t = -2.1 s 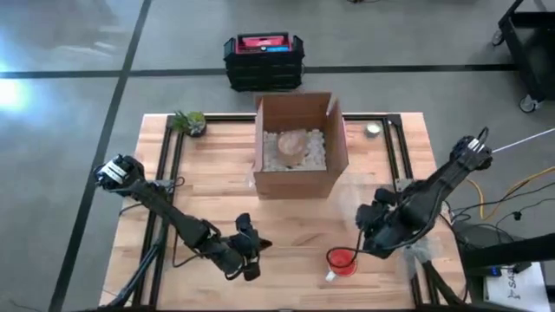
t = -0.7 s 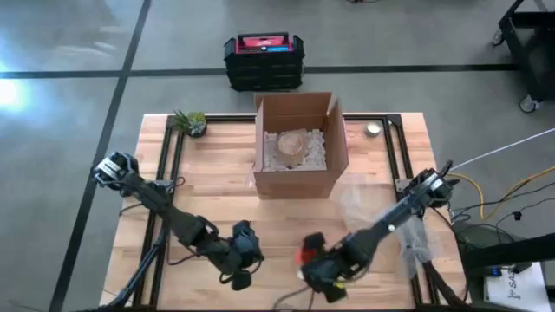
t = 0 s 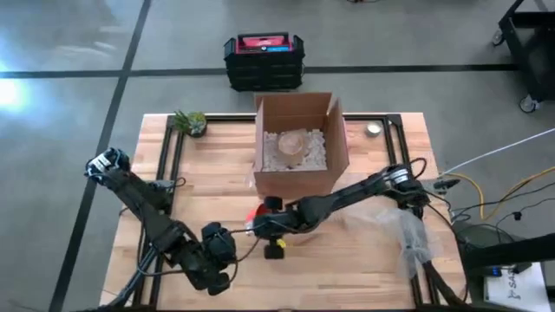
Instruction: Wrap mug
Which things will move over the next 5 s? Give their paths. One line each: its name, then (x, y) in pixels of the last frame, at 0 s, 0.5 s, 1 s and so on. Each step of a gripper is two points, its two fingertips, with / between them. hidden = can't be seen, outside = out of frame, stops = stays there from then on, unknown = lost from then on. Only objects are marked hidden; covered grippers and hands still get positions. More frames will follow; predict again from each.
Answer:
red mug with white handle: (258, 219) (245, 215) (242, 216) (238, 216) (236, 217) stops
clear bubble wrap sheet: (384, 224) (384, 224) (384, 224) (384, 224) (387, 222) (393, 218) (378, 235) (338, 272) (308, 291) (304, 284) (297, 278)
left gripper: (234, 257)/(233, 259) (233, 257)/(232, 260) (238, 253)/(237, 256) (243, 249)/(242, 251) (247, 246)/(246, 248) (251, 245)/(251, 247) (253, 245)/(253, 247) (256, 246)/(255, 249) (264, 255)/(262, 258) (267, 276)/(263, 283) (257, 263)/(254, 269)
right gripper: (263, 221)/(265, 227) (247, 216)/(249, 222) (261, 226)/(263, 234) (275, 237)/(277, 245) (301, 232)/(304, 240) (347, 204)/(350, 209) (331, 227)/(334, 233) (319, 272)/(325, 285) (328, 242)/(333, 258) (333, 256)/(335, 261) (332, 259)/(334, 263)

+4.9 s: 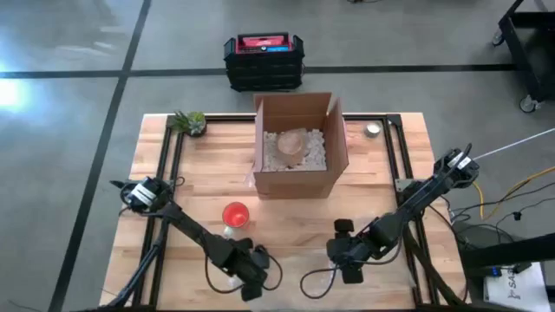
red mug with white handle: (236, 217) (221, 215) (208, 212) (202, 205) (202, 206) (202, 206) (211, 206) (217, 190) (231, 212) (235, 233) (242, 240)
clear bubble wrap sheet: (298, 279) (293, 276) (288, 273) (286, 272) (285, 272) (284, 272) (284, 272) (284, 272) (283, 272) (279, 259) (274, 244)
left gripper: (258, 266)/(255, 271) (253, 253)/(250, 258) (244, 237)/(241, 243) (221, 218)/(218, 228) (207, 210)/(204, 221) (193, 202)/(190, 215) (205, 203)/(203, 213) (207, 192)/(213, 199) (222, 211)/(224, 219) (228, 231)/(228, 239) (236, 237)/(236, 245)
right gripper: (332, 259)/(334, 263) (331, 256)/(333, 261) (330, 254)/(332, 258) (330, 254)/(332, 258) (328, 254)/(329, 259) (325, 255)/(327, 259) (323, 256)/(325, 260) (322, 256)/(323, 260) (298, 256)/(300, 259) (274, 246)/(275, 249) (280, 240)/(281, 245)

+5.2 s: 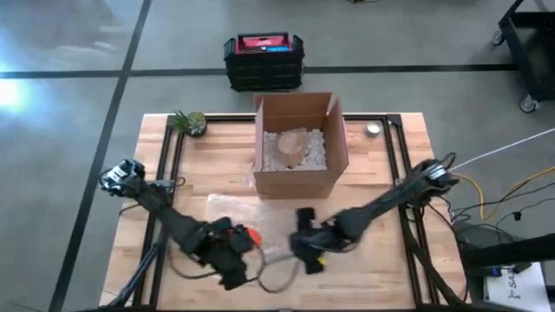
red mug with white handle: (247, 238) hidden hidden hidden (282, 244) stops
clear bubble wrap sheet: (273, 240) (272, 241) (272, 241) (272, 241) (272, 241) (272, 241) (272, 241) (258, 241) (252, 244) (252, 247) (257, 248)
left gripper: (242, 236)/(241, 244) (268, 238)/(267, 244) (274, 240)/(273, 246) (276, 238)/(275, 249) (261, 227)/(261, 241) (256, 229)/(257, 238) (266, 240)/(266, 247) (267, 237)/(267, 244) (277, 244)/(275, 251) (282, 245)/(278, 254) (283, 247)/(281, 254)
right gripper: (290, 241)/(292, 246) (329, 253)/(330, 263) (330, 254)/(330, 263) (330, 254)/(330, 263) (351, 250)/(352, 261) (360, 251)/(361, 261) (339, 252)/(340, 257) (294, 244)/(295, 247) (276, 241)/(277, 244) (275, 241)/(276, 244) (283, 238)/(284, 246)

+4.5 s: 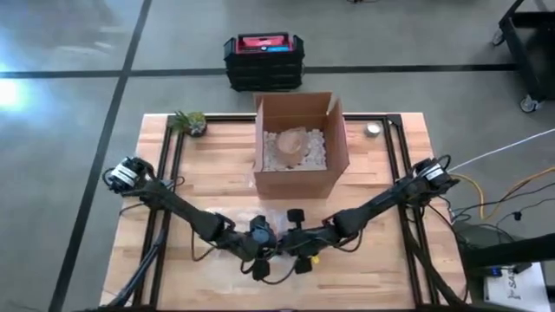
left gripper: (282, 245)/(278, 254) (283, 247)/(281, 254) (284, 248)/(283, 254) (285, 248)/(283, 254) (287, 247)/(285, 254) (289, 247)/(287, 253) (290, 248)/(288, 254) (287, 247)/(285, 253) (288, 240)/(285, 251) stops
right gripper: (275, 241)/(276, 244) (283, 238)/(284, 246) (289, 222)/(292, 238) (283, 230)/(284, 242) (285, 231)/(287, 243) (287, 232)/(289, 243) (284, 232)/(285, 241) (277, 248)/(278, 252) (277, 248)/(279, 252) (277, 248)/(278, 252) (280, 252)/(284, 262)

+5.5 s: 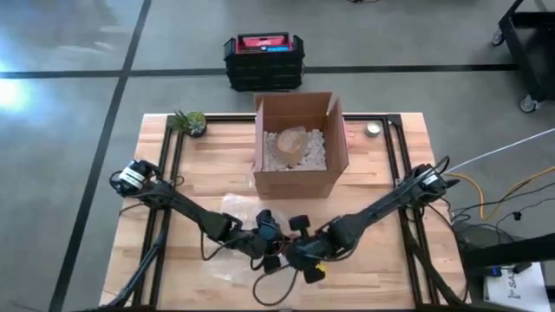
red mug with white handle: (290, 243) (293, 243) (296, 244) (298, 244) stops
right gripper: (280, 250)/(283, 258) (284, 252)/(287, 260) (288, 253)/(291, 262) (291, 255)/(295, 264) (286, 254)/(289, 261) (282, 247)/(284, 252) (282, 246)/(284, 251) (283, 247)/(285, 252) (287, 244)/(290, 252) (292, 238)/(295, 248) (285, 241)/(288, 248)

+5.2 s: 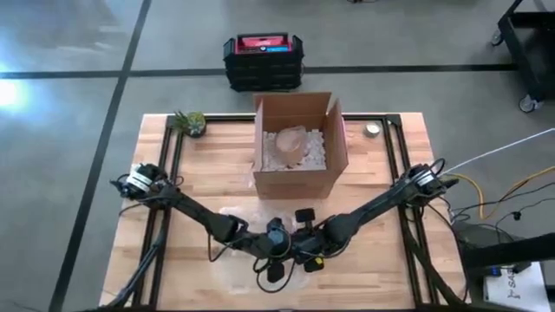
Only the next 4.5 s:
clear bubble wrap sheet: (263, 248) (264, 249) (264, 250) (264, 251) (265, 251) (267, 244) (270, 238) stops
left gripper: (295, 248)/(293, 253) (295, 249)/(293, 254) (295, 248)/(293, 254) (295, 249)/(293, 254) (296, 250)/(294, 255) (296, 249)/(294, 255) (295, 248)/(294, 255) (287, 243)/(288, 254) (255, 220)/(257, 237) (241, 220)/(245, 235)
right gripper: (283, 243)/(284, 248) (287, 242)/(290, 250) (284, 243)/(287, 251) (286, 242)/(288, 251) (294, 243)/(297, 255) (290, 250)/(293, 258) (292, 248)/(295, 256) (308, 242)/(311, 254) (344, 239)/(344, 252) (336, 238)/(337, 244)

